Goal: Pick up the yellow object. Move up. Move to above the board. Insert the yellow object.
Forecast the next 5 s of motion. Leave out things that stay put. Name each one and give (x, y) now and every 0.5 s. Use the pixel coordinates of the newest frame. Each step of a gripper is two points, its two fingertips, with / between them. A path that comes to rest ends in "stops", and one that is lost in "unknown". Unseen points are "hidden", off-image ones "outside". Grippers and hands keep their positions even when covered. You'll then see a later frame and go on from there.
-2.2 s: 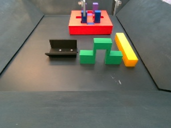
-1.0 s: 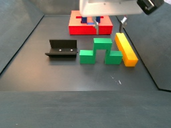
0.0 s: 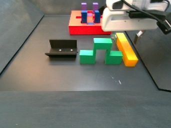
yellow rectangular bar: (125, 48) (125, 48) (125, 48) (125, 48) (126, 48) (128, 48) (127, 48) (127, 47) (135, 29) (142, 12) hidden
gripper: (114, 44)/(133, 43) (117, 45)/(136, 44) (116, 48)/(134, 47) (115, 51)/(133, 50) (120, 50)/(131, 50) (121, 49)/(129, 49) (121, 50)/(129, 49) (121, 49)/(129, 49) (124, 39)/(133, 39) (135, 6)/(145, 6) outside

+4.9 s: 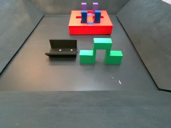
yellow rectangular bar: hidden hidden hidden hidden hidden (93, 0) (91, 2) (90, 4) (90, 5) stops
gripper: outside outside outside outside outside outside (86, 3)/(93, 3) (87, 5)/(94, 5) (85, 7)/(91, 6) (85, 7)/(92, 7) (86, 8)/(92, 8)

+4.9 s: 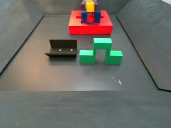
yellow rectangular bar: (90, 5) (90, 6) (91, 5) (90, 9) (89, 12) (89, 13) (89, 14) (90, 14) (90, 14) (90, 15) (90, 15)
gripper: (86, 8)/(92, 8) (86, 8)/(92, 8) (87, 8)/(93, 7) (85, 11)/(91, 11) (86, 14)/(92, 13) (86, 15)/(92, 15) (86, 16)/(92, 15) (86, 16)/(92, 15) (86, 16)/(92, 15) (86, 17)/(92, 16) (86, 18)/(92, 17)

